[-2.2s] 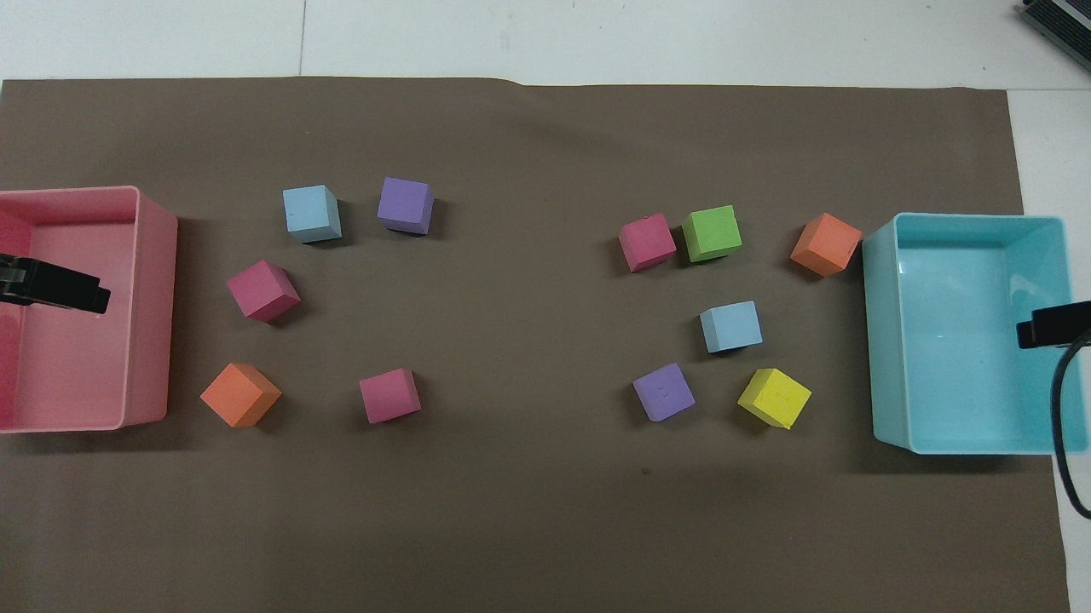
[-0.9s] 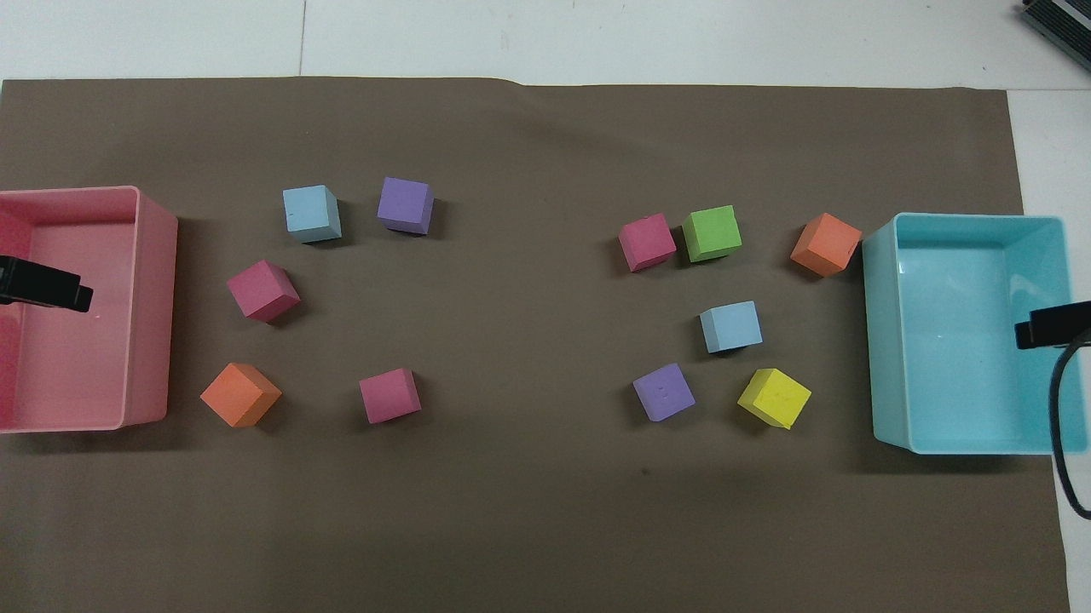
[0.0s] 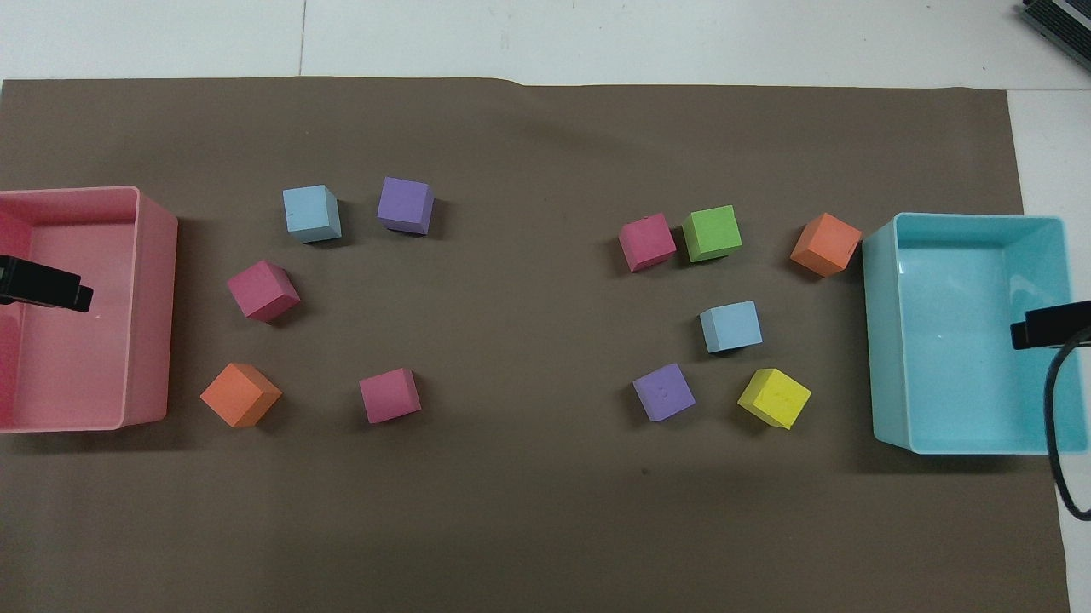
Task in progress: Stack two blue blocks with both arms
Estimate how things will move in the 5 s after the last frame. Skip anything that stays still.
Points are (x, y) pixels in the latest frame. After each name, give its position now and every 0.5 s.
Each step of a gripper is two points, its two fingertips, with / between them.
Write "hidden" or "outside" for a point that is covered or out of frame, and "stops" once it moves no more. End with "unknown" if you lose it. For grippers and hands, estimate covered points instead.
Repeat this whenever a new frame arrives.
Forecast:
light blue block: (731, 327) (731, 327) (731, 327) (731, 327) (731, 327) (731, 327) (731, 327) (731, 327) (730, 327) (728, 316) (724, 300)
robot's right gripper: outside/(1019, 336) (1043, 318)/(949, 325) (940, 293)/(859, 298) (836, 294)/(765, 298) (787, 305)/(724, 312) (766, 317)/(707, 321) (756, 328)/(699, 335) (756, 331)/(699, 335) (744, 333)/(707, 335) (744, 319)/(706, 319) (719, 304)/(676, 302)

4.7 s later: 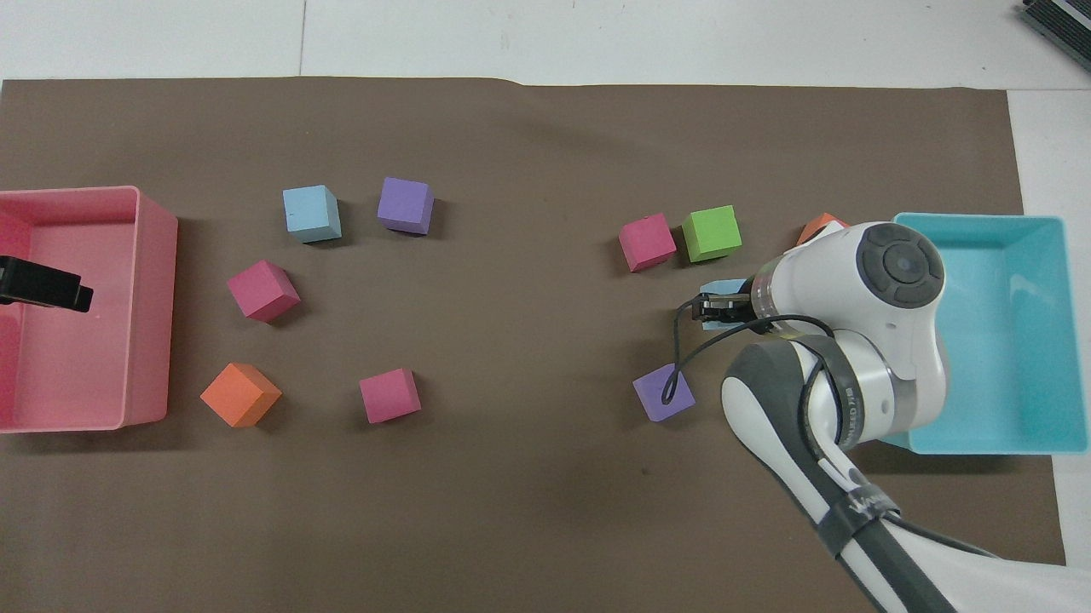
light blue block: (726, 305) (721, 296) hidden hidden hidden hidden hidden hidden (530, 327) stops
robot's left gripper: (72, 295)/outside (72, 295)/outside (72, 292)/outside (78, 287)/outside (88, 279)/outside (88, 277)/outside (89, 275)/outside (93, 271)/outside (151, 231)/(64, 218) (259, 199)/(184, 193) (319, 217)/(255, 216)
robot's right gripper: (743, 311)/(702, 309) (683, 304)/(639, 301) (598, 298)/(555, 292) (545, 315)/(505, 309) (542, 322)/(503, 320) (548, 331)/(510, 331) (551, 336)/(508, 335) (554, 324)/(493, 323) (599, 288)/(529, 282) (666, 283)/(601, 276) (648, 303)/(597, 289)

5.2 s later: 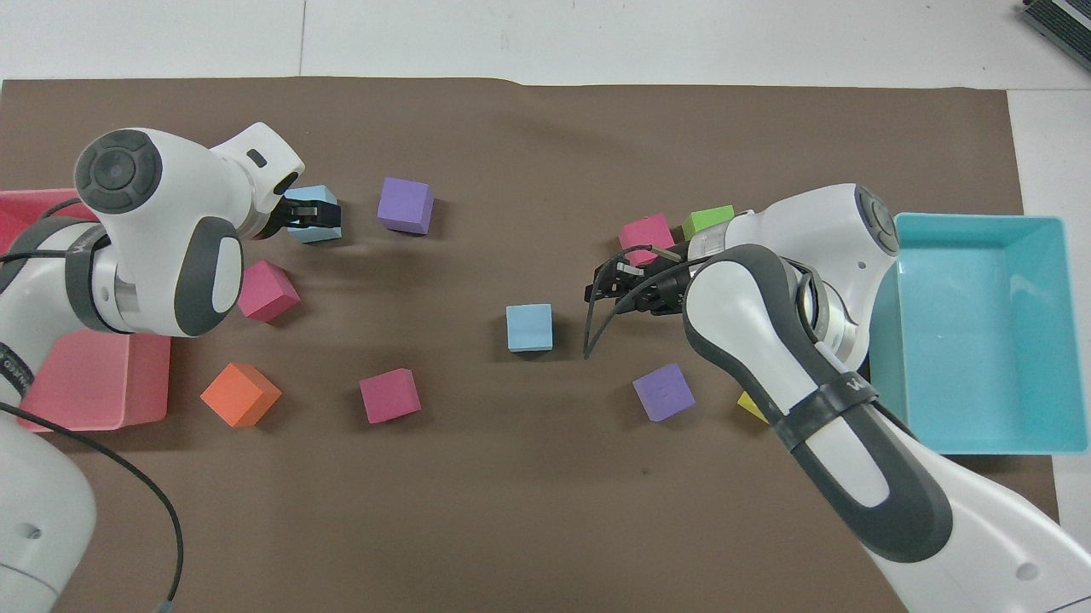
light blue block: (312, 213) (312, 213) (312, 213) (312, 212) (311, 209) (344, 214) (384, 225) hidden hidden hidden hidden
robot's left gripper: (323, 215)/(259, 214) (342, 216)/(283, 215) (345, 219)/(287, 218) (340, 218)/(288, 219) (328, 210)/(291, 211) (367, 220)/(327, 216) (464, 253)/(425, 250) (532, 297)/(492, 292) (538, 323)/(499, 318) (539, 325)/(500, 320) (545, 330)/(506, 325)
robot's right gripper: (621, 305)/(587, 293) (587, 304)/(587, 304) (579, 307)/(579, 307) (588, 305)/(588, 305) (581, 303)/(581, 303) (575, 309)/(575, 309) stops

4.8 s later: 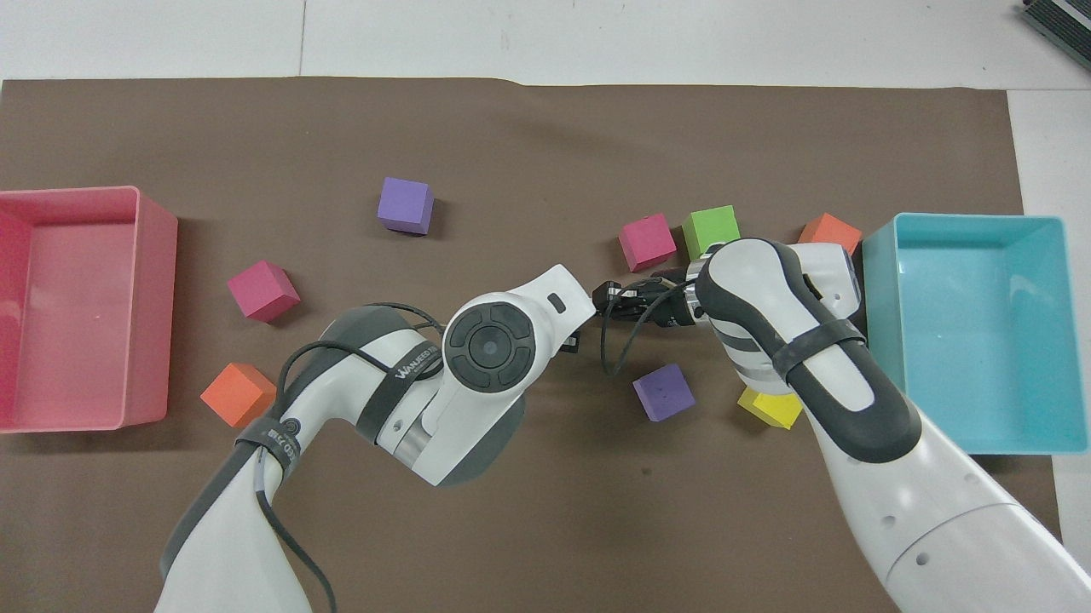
robot's left gripper: (545, 329)/(505, 324) (545, 330)/(506, 324) (543, 330)/(505, 325) (544, 328)/(506, 323) (547, 329)/(502, 323) (556, 330)/(493, 322) (553, 328)/(488, 321) (475, 303)/(403, 300) (327, 287)/(246, 280) (179, 269)/(83, 253) (125, 265)/(21, 249)
robot's right gripper: (575, 309)/(575, 309) (575, 309)/(575, 309) (575, 309)/(575, 309) (575, 309)/(575, 309) (575, 309)/(575, 309) (575, 309)/(575, 309) (575, 309)/(575, 309) (575, 308)/(575, 308) (605, 300)/(598, 298) (690, 280)/(639, 278) (779, 263)/(714, 266)

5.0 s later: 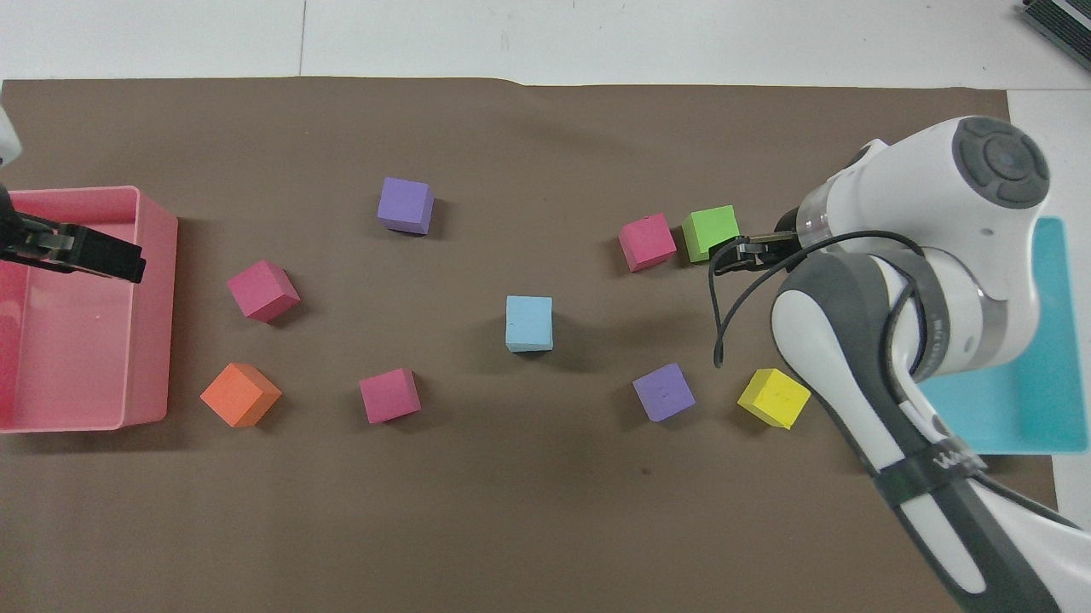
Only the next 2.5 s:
robot's left gripper: (123, 264)/(18, 248) (94, 297)/outside (99, 306)/outside (102, 293)/(1, 281) stops
robot's right gripper: (785, 263)/(720, 266) (884, 285)/(814, 280) (967, 309)/(892, 299) (1053, 305)/(971, 293) outside/(1015, 285) outside/(1045, 297)

